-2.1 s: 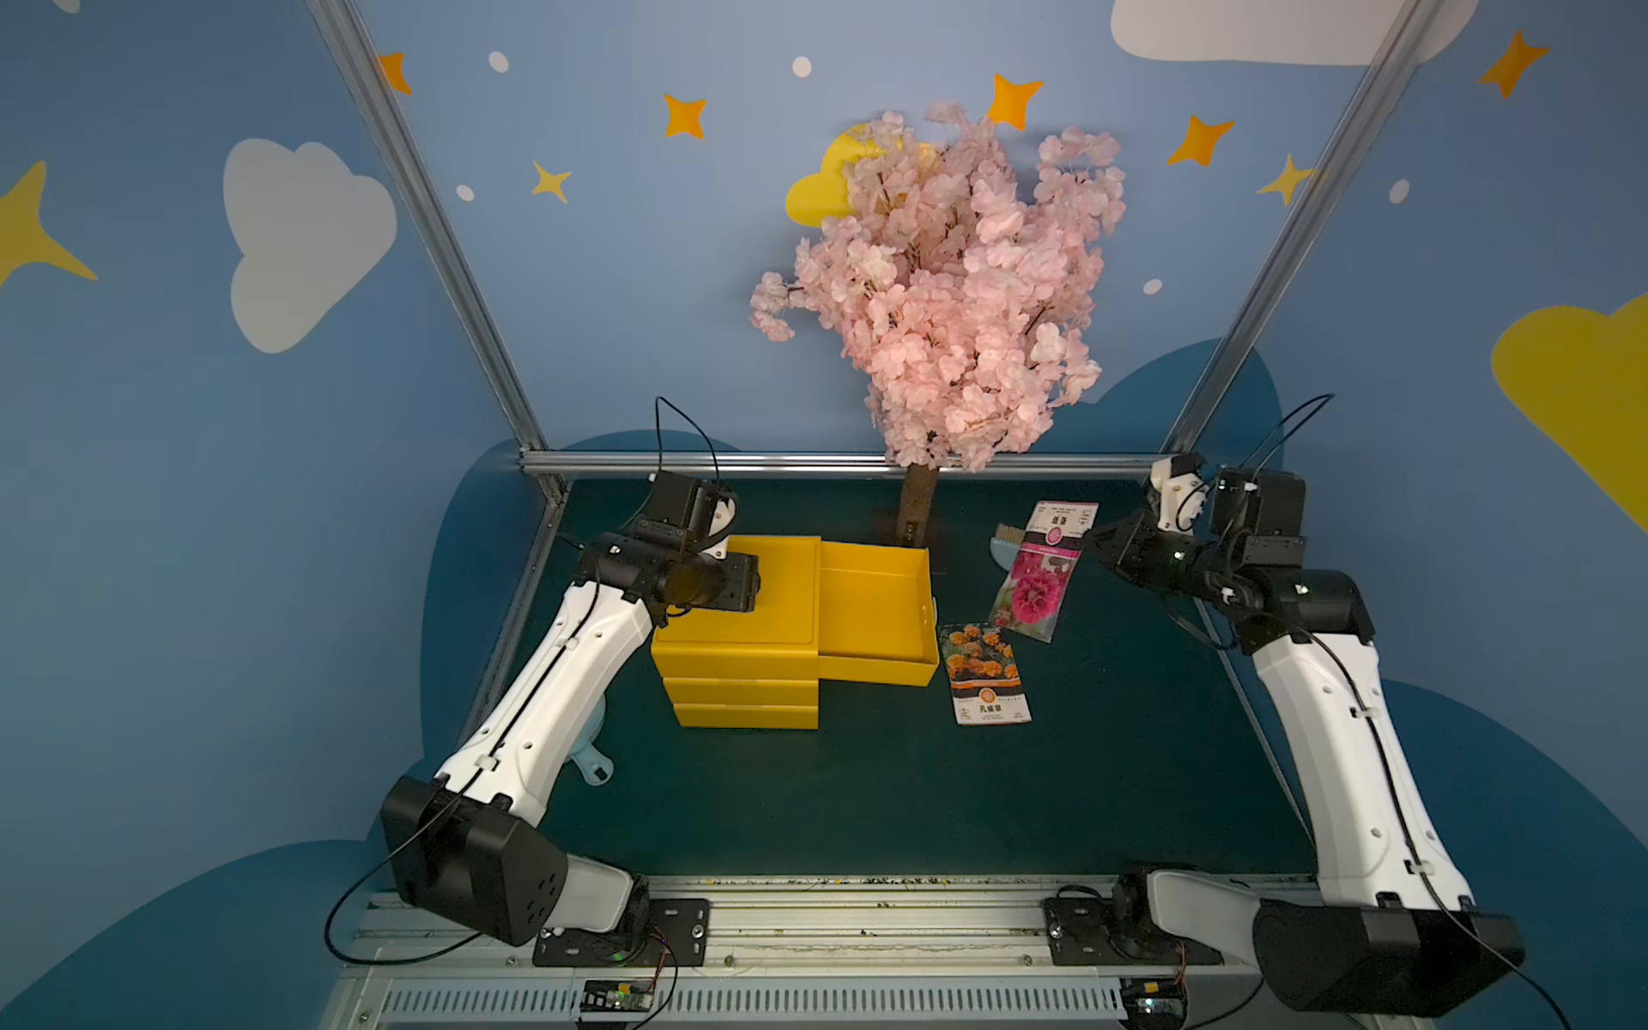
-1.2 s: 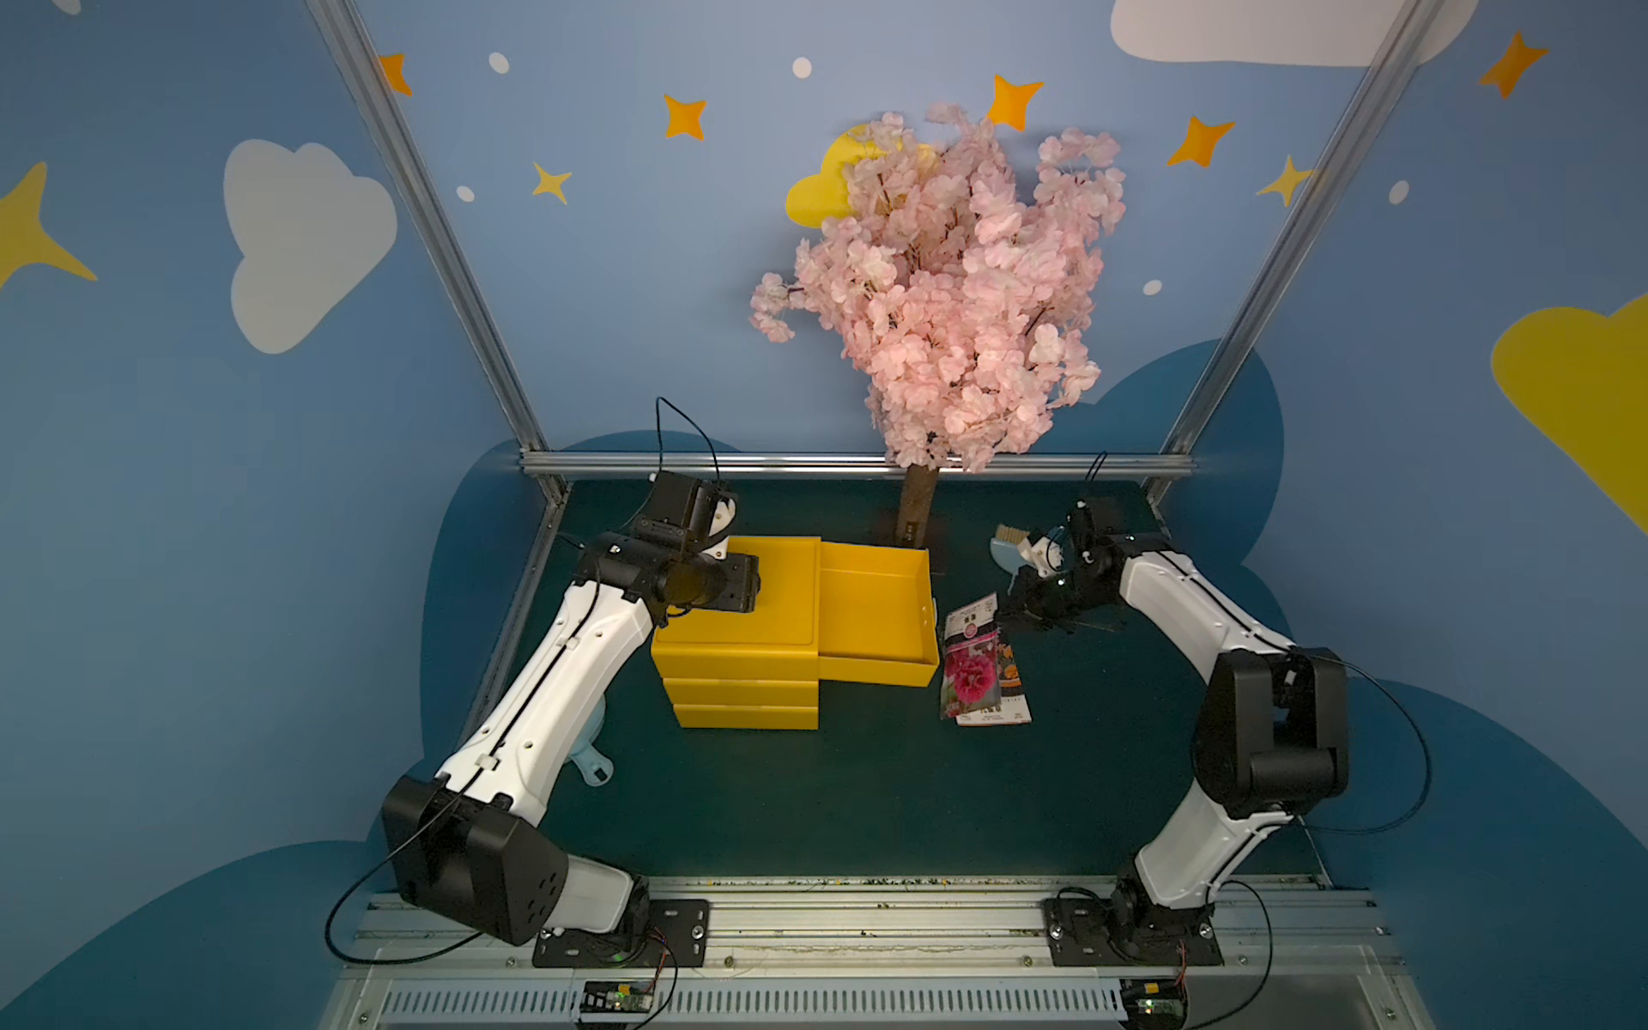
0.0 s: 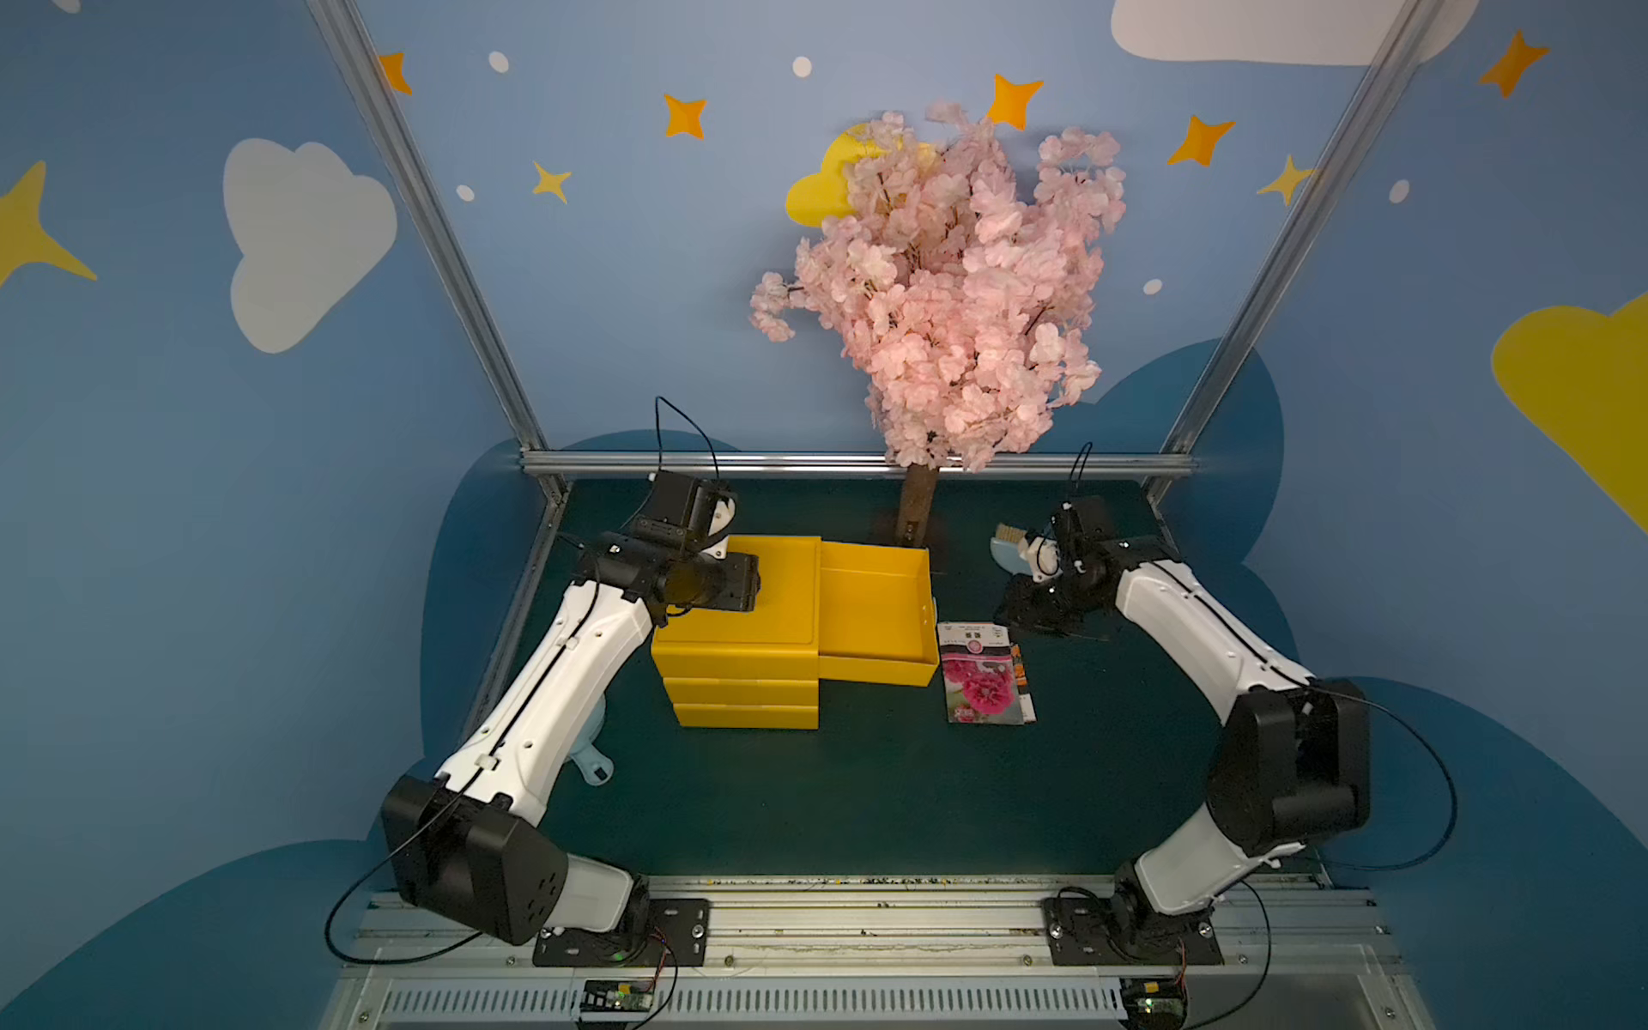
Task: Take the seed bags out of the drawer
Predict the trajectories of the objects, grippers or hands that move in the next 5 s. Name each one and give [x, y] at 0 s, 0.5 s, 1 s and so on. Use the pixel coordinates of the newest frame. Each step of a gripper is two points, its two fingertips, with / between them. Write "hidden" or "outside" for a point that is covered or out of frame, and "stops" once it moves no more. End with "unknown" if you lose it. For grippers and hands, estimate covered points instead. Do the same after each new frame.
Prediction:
yellow top drawer: [873, 613] [873, 613] [857, 613] [816, 610] [765, 608] stops
right gripper: [994, 613]/[999, 626] [942, 613]/[945, 623] [919, 604]/[919, 612] [881, 597]/[881, 605] [832, 595]/[832, 603] [824, 592]/[824, 600] [833, 620]/[834, 630] [844, 643]/[846, 654] [829, 633]/[832, 645] stops

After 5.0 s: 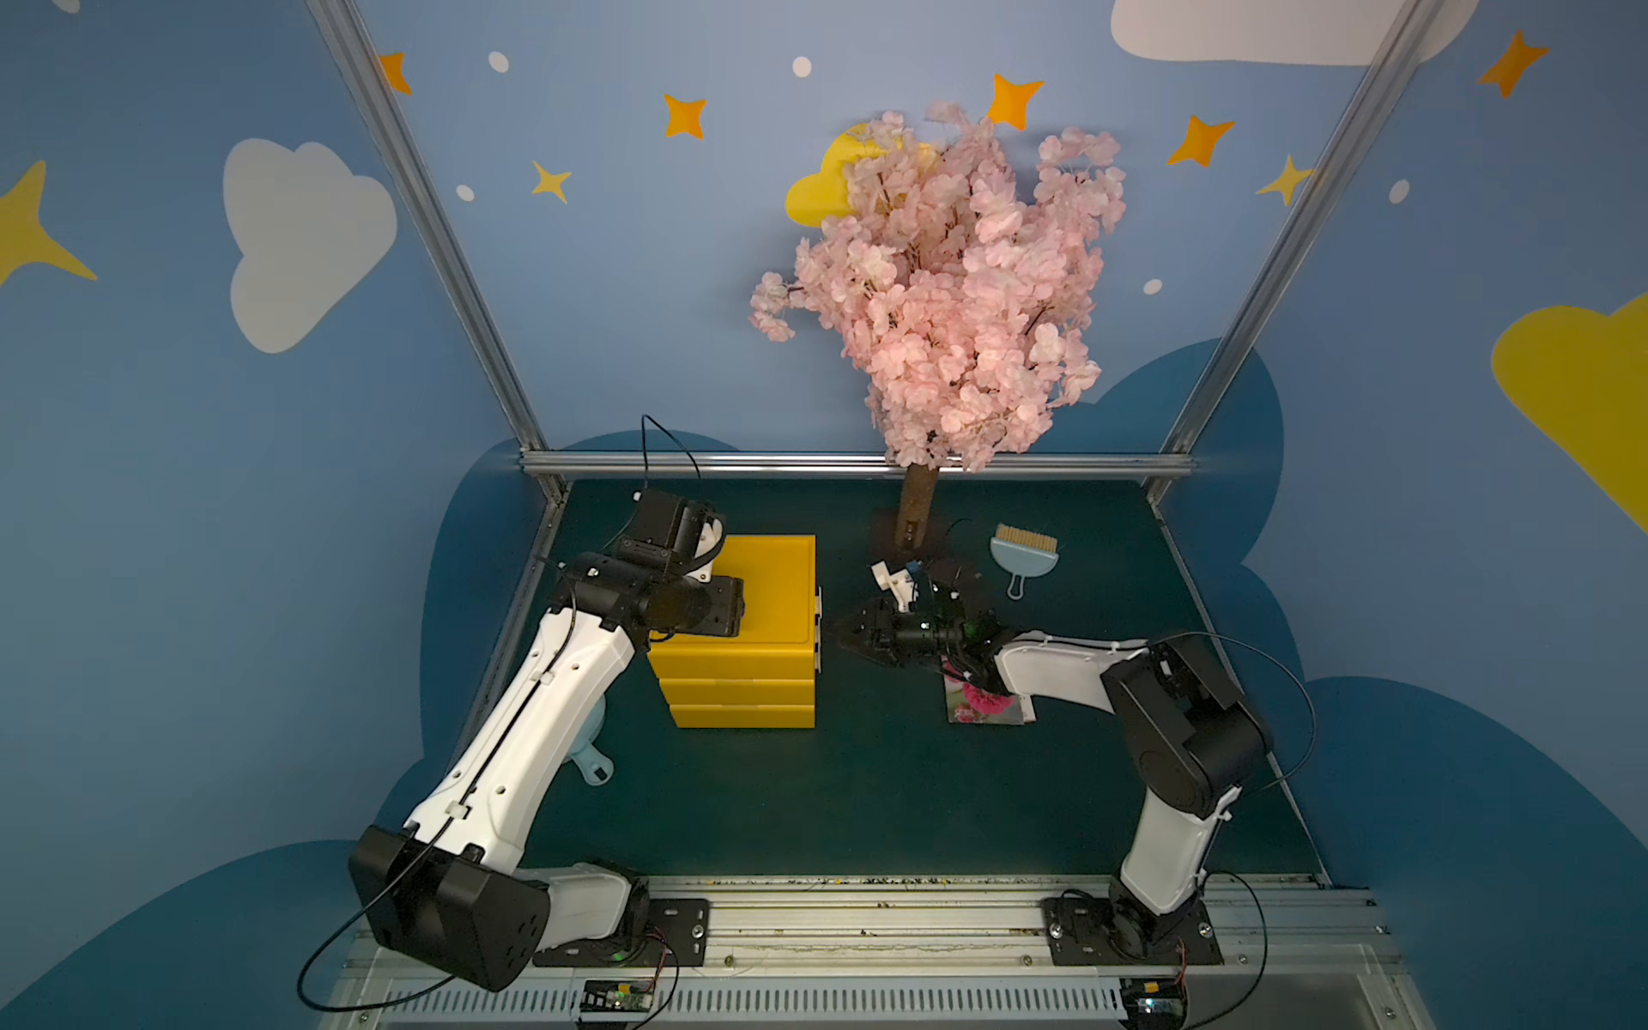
yellow middle drawer: [760, 639] [760, 639] [760, 639] [760, 639] [765, 639] [803, 639] [850, 639] stops
orange marigold seed bag: hidden hidden hidden hidden hidden [796, 644] [837, 644] stops
right gripper: [827, 631]/[832, 644] [824, 629]/[828, 642] [824, 626]/[827, 639] [821, 621]/[824, 631] [824, 623]/[824, 631] [863, 623]/[863, 631] [907, 626]/[907, 633] [917, 625]/[917, 633] [919, 620]/[919, 628] [919, 613]/[922, 626] [906, 602]/[909, 614]

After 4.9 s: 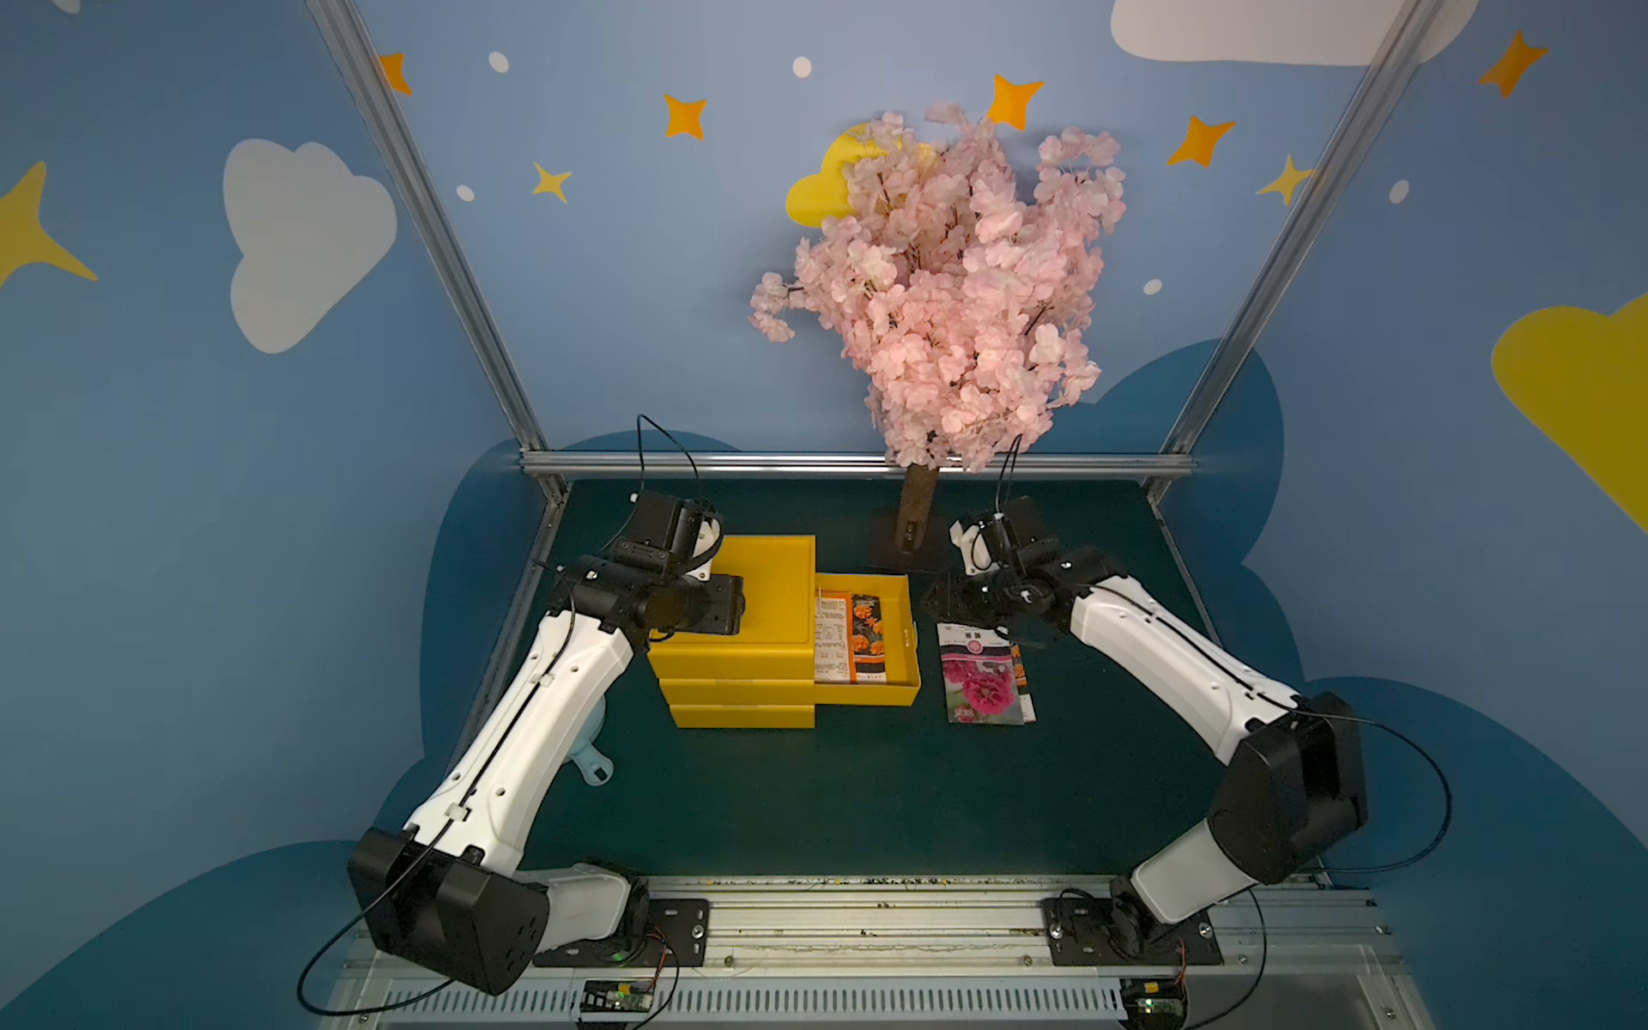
white seed bag with orange border: [819, 639] [819, 639] [819, 639] [817, 639] [813, 639] [819, 633] [852, 623] [906, 618] [1004, 621] [1001, 653] [997, 668]
right gripper: [919, 600]/[922, 613] [852, 608]/[855, 621] [837, 618]/[839, 631] [830, 622]/[833, 633] [833, 623]/[833, 632] [842, 618]/[842, 623] [875, 600]/[875, 605] [932, 592]/[932, 597] [1033, 597]/[1033, 603] [1026, 627]/[1026, 632] [1021, 640]/[1022, 646]

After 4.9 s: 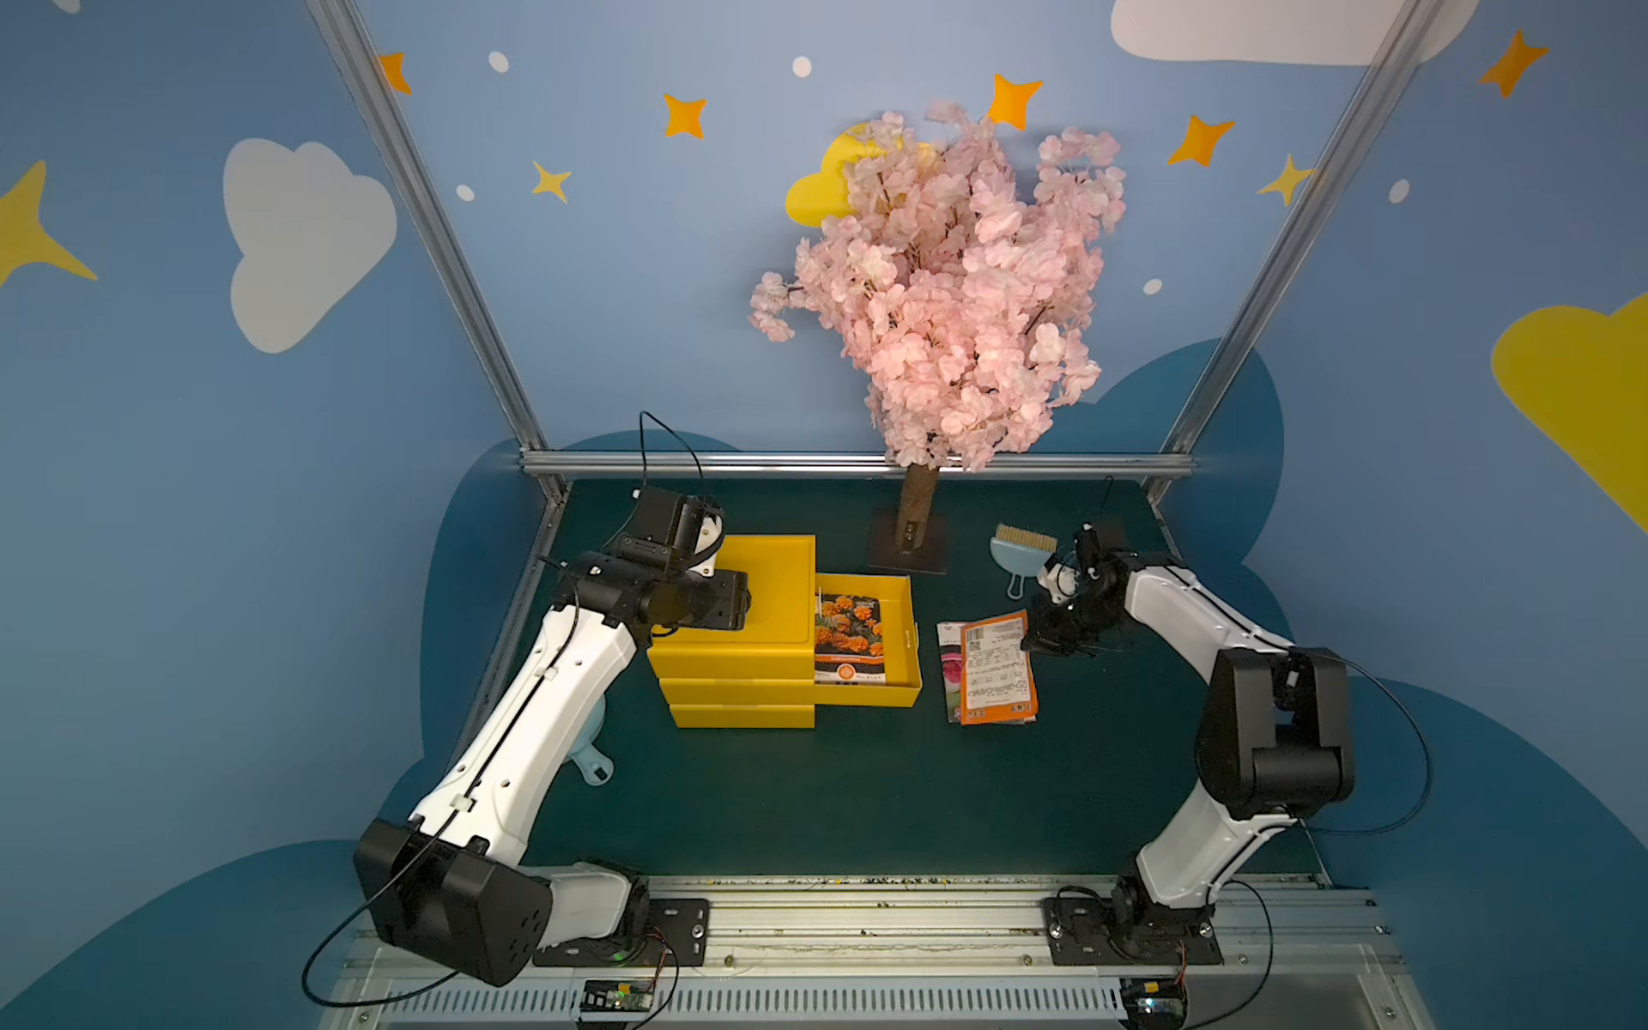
right gripper: [1020, 641]/[1020, 646] [1025, 633]/[1033, 646] [986, 605]/[991, 618] [929, 612]/[937, 623] [872, 618]/[882, 629] [845, 621]/[855, 631] [834, 623]/[844, 633] stops

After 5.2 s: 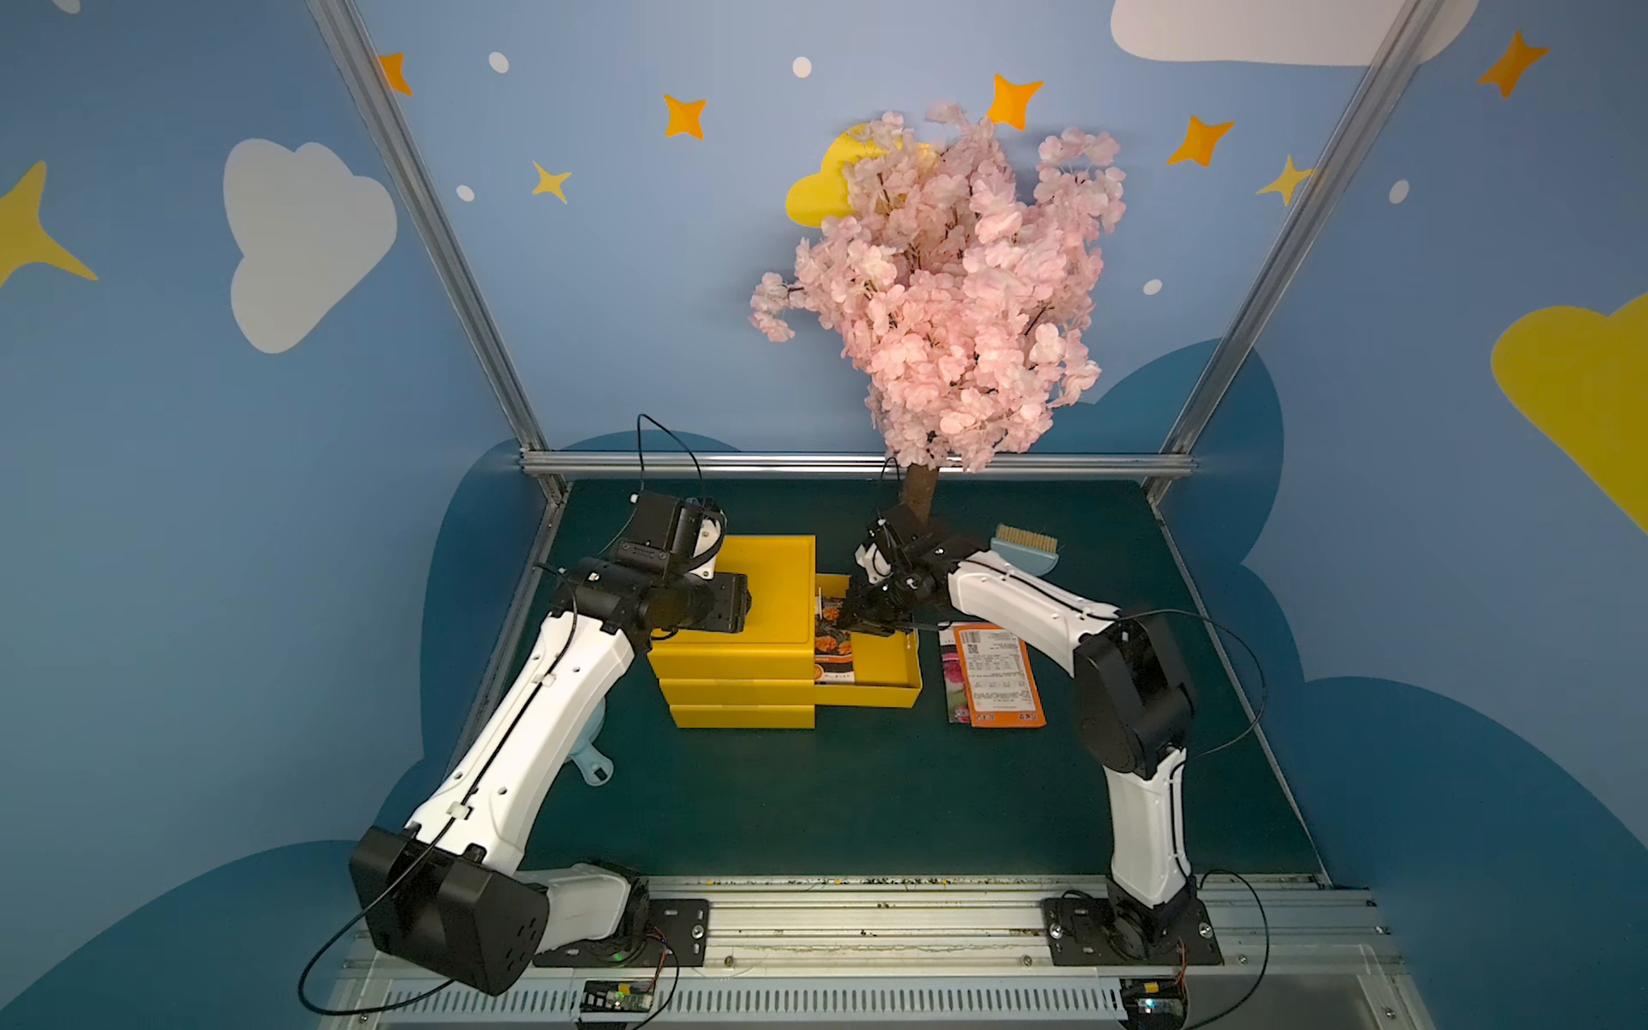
orange marigold seed bag: [816, 646] [816, 646] [848, 635] [884, 625] [937, 623] [1012, 631] [1009, 653] [1005, 675] stops
right gripper: [834, 623]/[839, 631] [839, 623]/[839, 628] [870, 602]/[870, 607] [906, 585]/[906, 590] [971, 587]/[971, 592] [1045, 600]/[1045, 605] [1041, 616]/[1044, 625] [1036, 633]/[1043, 645] [998, 633]/[1005, 646] [954, 632]/[958, 644] [917, 630]/[918, 639]

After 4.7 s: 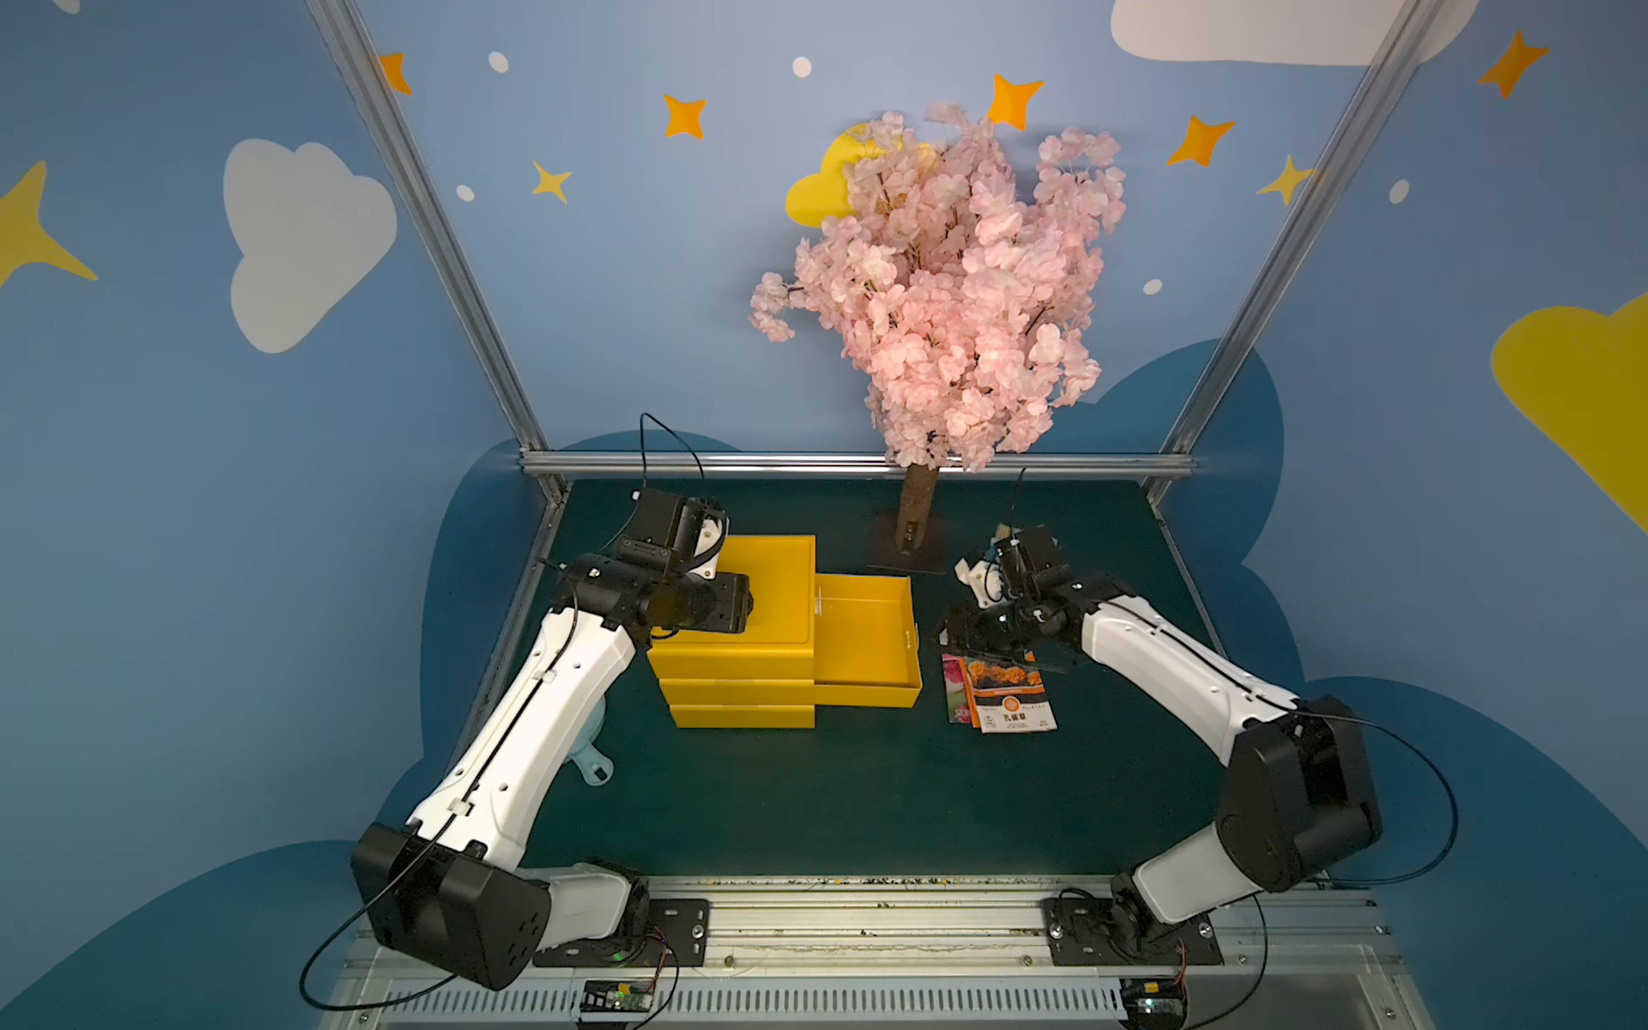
yellow middle drawer: [863, 639] [847, 639] [817, 639] [778, 639] [760, 639] stops
right gripper: [937, 633]/[940, 644] [904, 628]/[904, 636] [874, 624]/[874, 632] [837, 621]/[837, 628] [819, 615]/[819, 623] [821, 616]/[821, 624] [823, 617]/[823, 625] [819, 615]/[819, 623] [827, 624]/[827, 631] [832, 637]/[832, 644] [819, 651]/[819, 659]

